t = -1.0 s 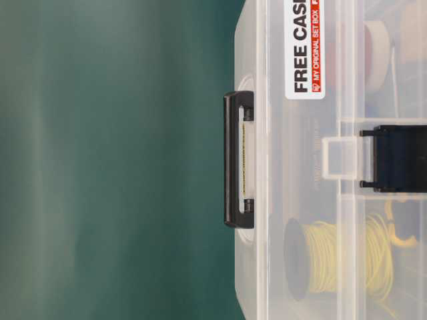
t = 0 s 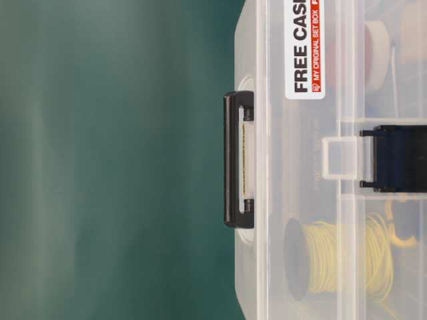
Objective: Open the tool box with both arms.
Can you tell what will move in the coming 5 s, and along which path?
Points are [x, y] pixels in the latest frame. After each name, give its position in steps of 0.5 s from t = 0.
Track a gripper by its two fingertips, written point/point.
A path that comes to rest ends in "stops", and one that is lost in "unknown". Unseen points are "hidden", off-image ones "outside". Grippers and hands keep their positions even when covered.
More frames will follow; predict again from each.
translucent tool box lid with black handle: [294, 160] [294, 161] [294, 161] [294, 160] [287, 160] [251, 160] [231, 160] [219, 160] [209, 160] [210, 162] [215, 163]
left gripper: outside outside outside outside outside outside outside outside outside [193, 304]/[187, 305] [201, 294]/[194, 294]
right gripper: outside outside outside outside outside outside outside outside outside [194, 19]/[189, 20] [203, 31]/[197, 33]

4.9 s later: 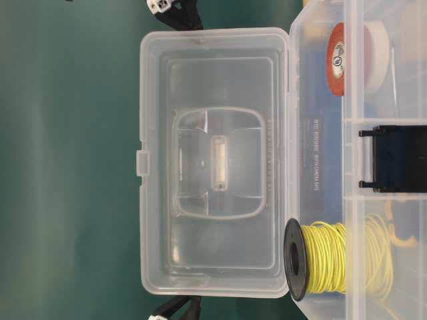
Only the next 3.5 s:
translucent tool box lid with black handle: [214, 163] [217, 163] [237, 163] stops
left gripper: [199, 295]/[193, 294] [205, 293]/[199, 292] [209, 305]/[204, 303] [207, 314]/[202, 313] outside outside outside outside
right gripper: [202, 30]/[196, 32] [208, 33]/[202, 36] [202, 16]/[198, 20] [203, 3]/[198, 8] [213, 10]/[206, 16] [209, 6]/[203, 11] outside outside

